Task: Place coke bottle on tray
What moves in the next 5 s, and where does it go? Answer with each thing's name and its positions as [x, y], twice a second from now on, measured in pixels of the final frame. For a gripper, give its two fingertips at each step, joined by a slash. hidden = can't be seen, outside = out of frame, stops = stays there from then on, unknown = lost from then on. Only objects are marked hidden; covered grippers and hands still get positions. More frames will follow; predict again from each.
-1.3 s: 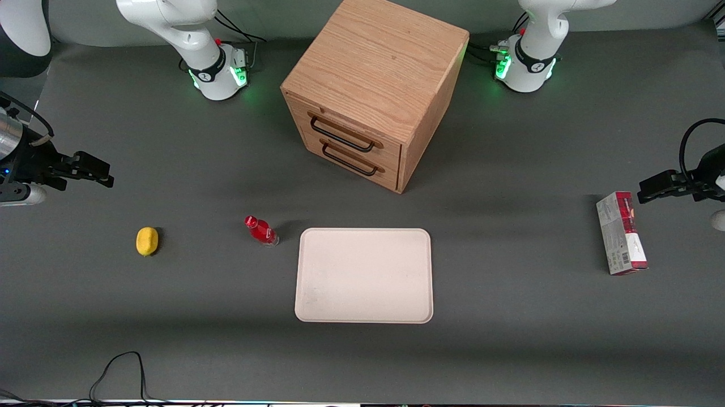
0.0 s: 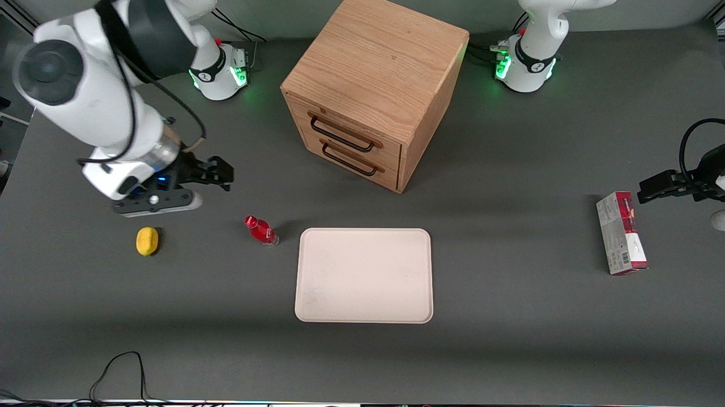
red coke bottle: [262, 231] [262, 231] [262, 231] [262, 231] [262, 231] [262, 231] [251, 227] [248, 228] [272, 246] [293, 263] [302, 275]
gripper: [185, 193]/[228, 187] [202, 206]/[243, 201] [223, 219]/[259, 214] [234, 225]/[267, 221] [239, 226]/[270, 222] [250, 226]/[261, 225] [242, 225]/[253, 223] [202, 194]/[217, 192] [220, 212]/[235, 210] [281, 251]/[295, 248] [297, 280]/[310, 277]

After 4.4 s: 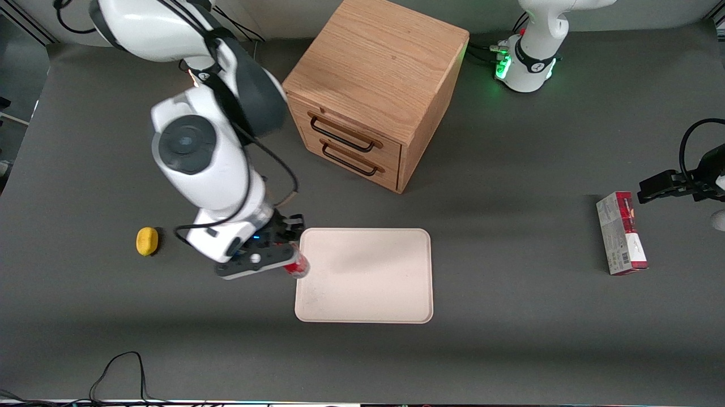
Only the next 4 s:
red coke bottle: [292, 261] [301, 274] [309, 286] stops
gripper: [275, 249]/[289, 246] [295, 277]/[308, 274] [302, 285]/[314, 282] [289, 287]/[322, 279] [244, 240]/[288, 230] [144, 221]/[190, 218] [96, 197]/[138, 196] [79, 196]/[121, 195] [70, 193]/[113, 191]

